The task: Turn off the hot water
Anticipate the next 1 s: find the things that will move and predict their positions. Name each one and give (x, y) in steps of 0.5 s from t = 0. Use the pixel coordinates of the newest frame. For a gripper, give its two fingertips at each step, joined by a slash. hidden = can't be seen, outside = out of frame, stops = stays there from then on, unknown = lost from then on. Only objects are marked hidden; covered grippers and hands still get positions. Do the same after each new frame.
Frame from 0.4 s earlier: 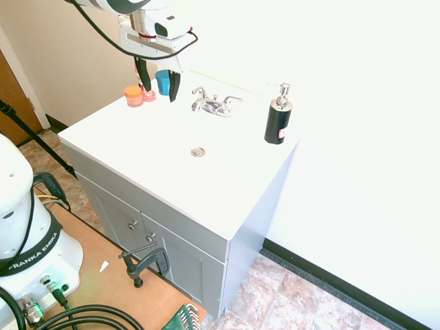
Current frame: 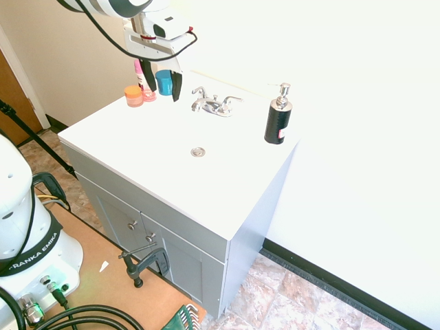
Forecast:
robot gripper: (154, 91)/(175, 101) (182, 86)/(198, 93) (199, 95)/(212, 100)

